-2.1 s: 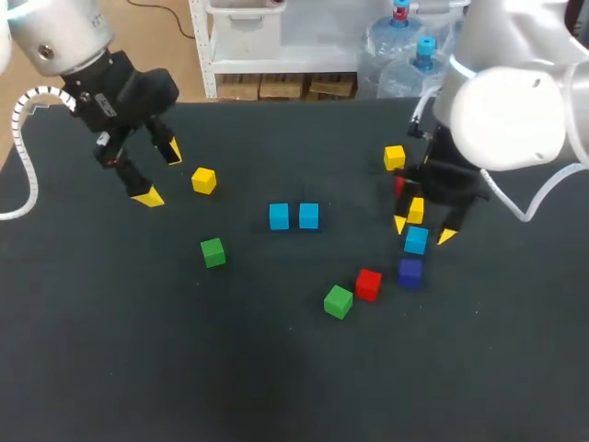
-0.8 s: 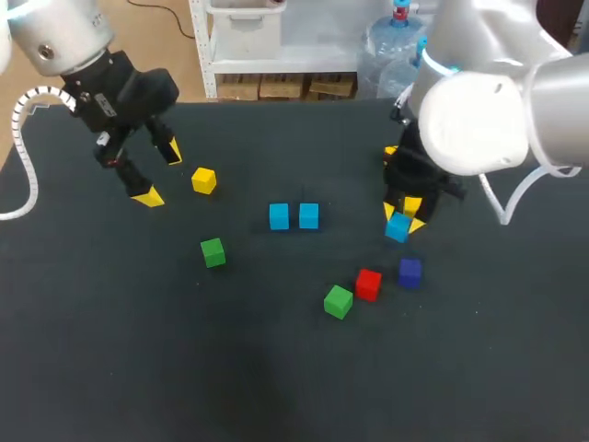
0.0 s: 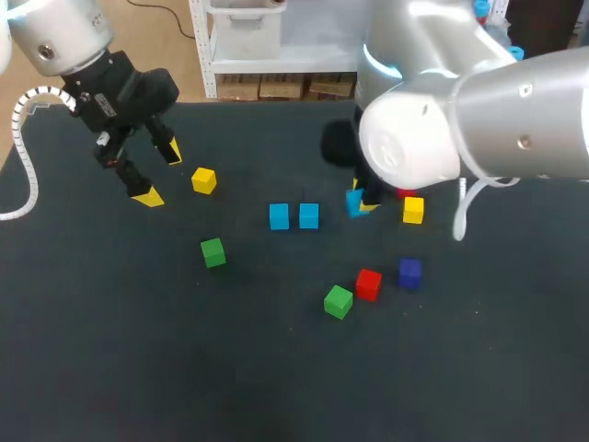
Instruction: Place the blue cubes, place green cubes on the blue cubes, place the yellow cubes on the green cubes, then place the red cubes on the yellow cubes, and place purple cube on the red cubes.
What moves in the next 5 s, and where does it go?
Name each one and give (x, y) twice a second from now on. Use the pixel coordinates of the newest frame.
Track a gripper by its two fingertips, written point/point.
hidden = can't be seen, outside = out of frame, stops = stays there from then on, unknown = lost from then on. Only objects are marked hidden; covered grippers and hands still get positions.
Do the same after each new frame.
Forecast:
blue cube: (357, 203) (350, 204) (345, 208) (339, 210) stops
robot's right gripper: (365, 208)/(361, 194) (357, 210)/(355, 195) (351, 215)/(350, 201) (346, 216)/(345, 202) (345, 219)/(343, 204) (345, 220)/(343, 206) (346, 221)/(344, 207) (346, 220)/(345, 206) (346, 223)/(344, 204) (351, 222)/(348, 190) (377, 210)/(370, 169)

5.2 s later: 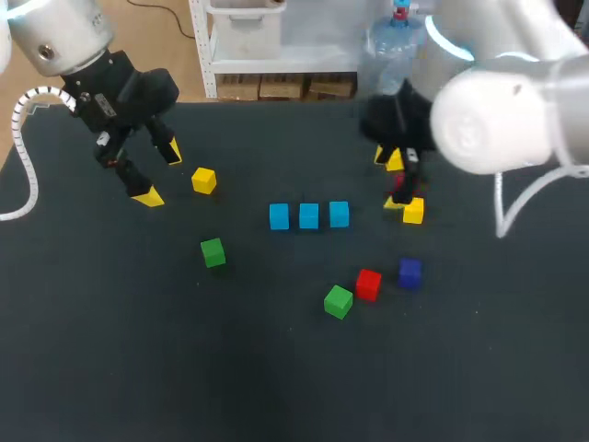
robot's left gripper: (175, 162)/(157, 201) (175, 162)/(157, 201) (175, 162)/(157, 201) (175, 175)/(164, 213) (169, 196)/(166, 238) (176, 204)/(180, 250) (187, 222)/(196, 266) (198, 226)/(207, 267) (201, 229)/(211, 269) (202, 239)/(208, 262) (205, 241)/(207, 254)
robot's right gripper: (392, 205)/(383, 163) (427, 206)/(417, 162) (439, 206)/(427, 162) stops

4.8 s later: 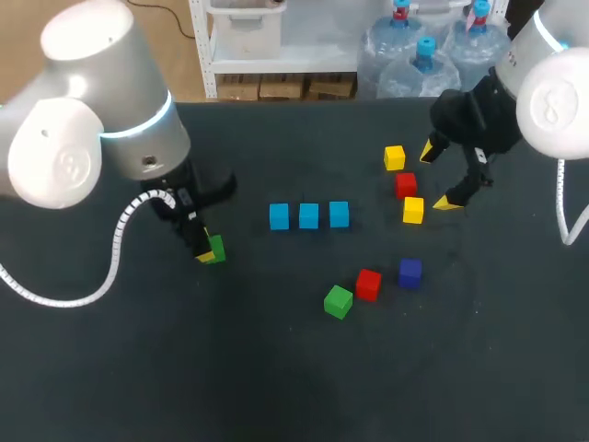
green cube: (214, 250) (218, 229) (233, 204) (257, 199) (277, 198) (289, 199) (291, 201) stops
robot's left gripper: (204, 244)/(207, 257) (210, 223)/(211, 236) (226, 194)/(226, 207) (250, 189)/(250, 202) (270, 191)/(270, 204) (283, 191)/(283, 203) (285, 194)/(284, 206) stops

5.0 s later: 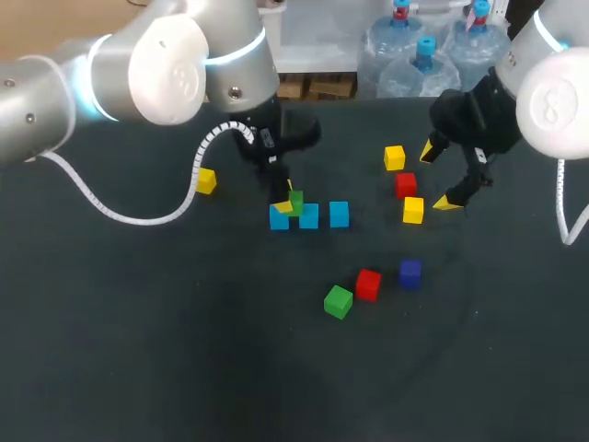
robot's left gripper: (287, 196)/(287, 208) (288, 196)/(287, 207) (288, 196)/(288, 208) (290, 195)/(289, 208) (291, 189)/(289, 213) (277, 177)/(268, 211) (230, 175)/(218, 212) (177, 170)/(168, 212) (159, 164)/(152, 211) stops
robot's right gripper: (439, 206)/(427, 162) (439, 206)/(427, 162) (439, 206)/(427, 162) (439, 206)/(427, 162) (439, 206)/(427, 162) (439, 206)/(427, 162) (439, 206)/(427, 162) (439, 206)/(427, 162) (439, 206)/(427, 162) (440, 204)/(421, 159) (413, 245)/(372, 205)

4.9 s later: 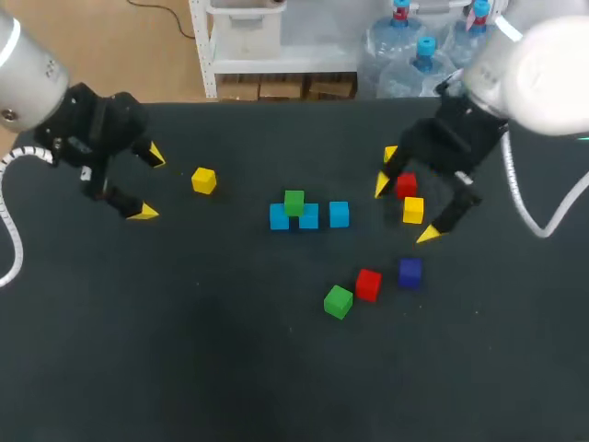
green cube: (338, 302) (338, 302) (338, 302) (338, 302) (338, 302) (338, 302) (338, 302) (338, 302) (340, 275) (339, 251) (336, 230)
robot's right gripper: (419, 238)/(381, 196) (394, 269)/(349, 231) (379, 296)/(328, 263) (369, 305)/(318, 275) (364, 305)/(318, 280) (360, 301)/(324, 281) (353, 301)/(331, 289) (348, 301)/(330, 292) (348, 276)/(332, 264) (350, 242)/(343, 227) (338, 217)/(336, 202)

